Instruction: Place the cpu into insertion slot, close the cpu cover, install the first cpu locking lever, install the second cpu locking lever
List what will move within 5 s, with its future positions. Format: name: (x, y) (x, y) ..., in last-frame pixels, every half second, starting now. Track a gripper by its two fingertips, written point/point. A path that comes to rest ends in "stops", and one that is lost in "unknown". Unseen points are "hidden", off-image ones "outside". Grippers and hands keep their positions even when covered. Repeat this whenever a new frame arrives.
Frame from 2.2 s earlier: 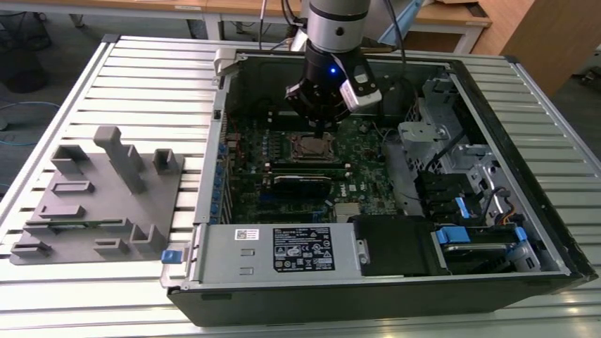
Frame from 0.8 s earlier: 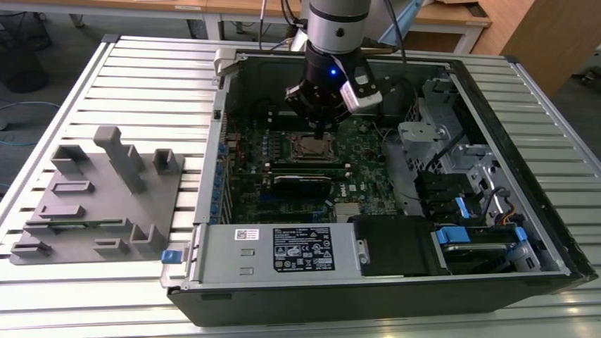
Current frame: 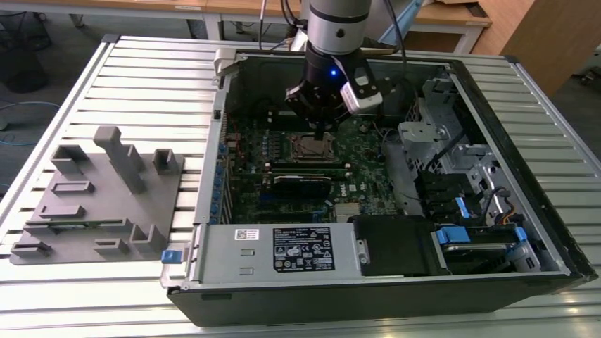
gripper: (319, 145)/(319, 145) (319, 145)/(319, 145) (319, 146)/(319, 146) (319, 147)/(319, 147) (320, 149)/(319, 149) (319, 150)/(318, 150) (316, 152)/(316, 151) (312, 153)/(312, 153) stops

